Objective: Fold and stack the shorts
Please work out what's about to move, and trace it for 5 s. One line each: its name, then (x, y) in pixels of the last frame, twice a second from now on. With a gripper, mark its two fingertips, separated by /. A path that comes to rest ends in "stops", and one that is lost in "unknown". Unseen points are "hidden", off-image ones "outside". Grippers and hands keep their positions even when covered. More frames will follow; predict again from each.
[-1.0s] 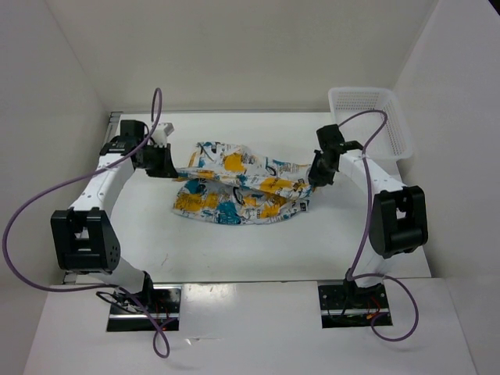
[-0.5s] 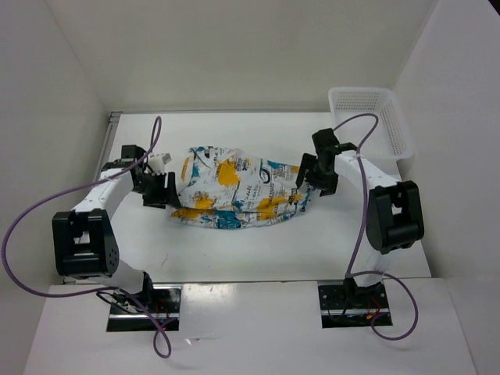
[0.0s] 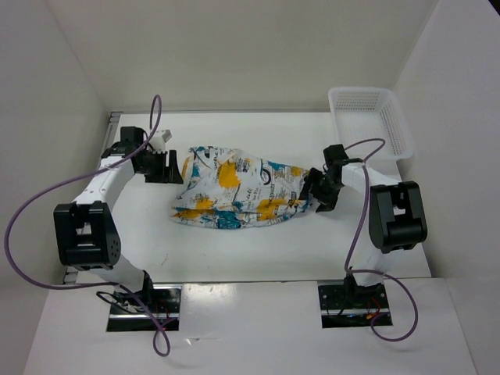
patterned shorts: (236, 190) (236, 190) (242, 188) (248, 186) (253, 184) (255, 184) (256, 183) (256, 181) (256, 181) (245, 181) (234, 186)
robot's left gripper: (168, 182)/(183, 182) (178, 191)/(190, 191) (179, 190)/(190, 191) (191, 192)/(201, 194) (195, 193)/(205, 196) (194, 196)/(204, 198) (194, 197)/(204, 198) (193, 182)/(203, 184) stops
robot's right gripper: (299, 201)/(315, 210) (298, 200)/(301, 203) (299, 195)/(300, 196) (318, 174)/(319, 174) (319, 186)/(336, 198) (318, 194)/(326, 206) (316, 190)/(323, 202) (319, 188)/(319, 188) (321, 186)/(321, 186) (299, 163)/(299, 163) (260, 164)/(260, 164)

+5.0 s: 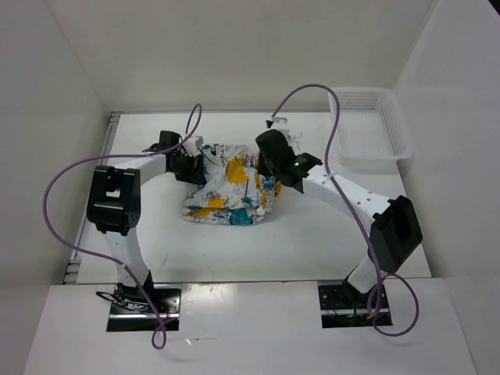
patterned shorts: (234, 186) (221, 190) (213, 194) (212, 195) (212, 195) (208, 192) (208, 191) (212, 191) (218, 189) (225, 183) (225, 183)
robot's left gripper: (197, 182)/(206, 183) (195, 182)/(204, 183) (189, 184)/(198, 185) (171, 178)/(181, 178) (185, 161)/(194, 162) (189, 189)/(196, 189) (187, 188)/(194, 188) (187, 188)/(194, 188) (194, 193)/(201, 194) (201, 168)/(216, 171) (170, 140)/(190, 144)
robot's right gripper: (263, 163)/(263, 163) (219, 173)/(219, 173) (201, 180)/(201, 180) (183, 179)/(205, 168) (236, 170)/(244, 170) (240, 199)/(240, 199) (234, 192)/(234, 192) (228, 215)/(228, 215) (237, 211)/(245, 209) (267, 126)/(294, 130) (321, 146)/(347, 157)

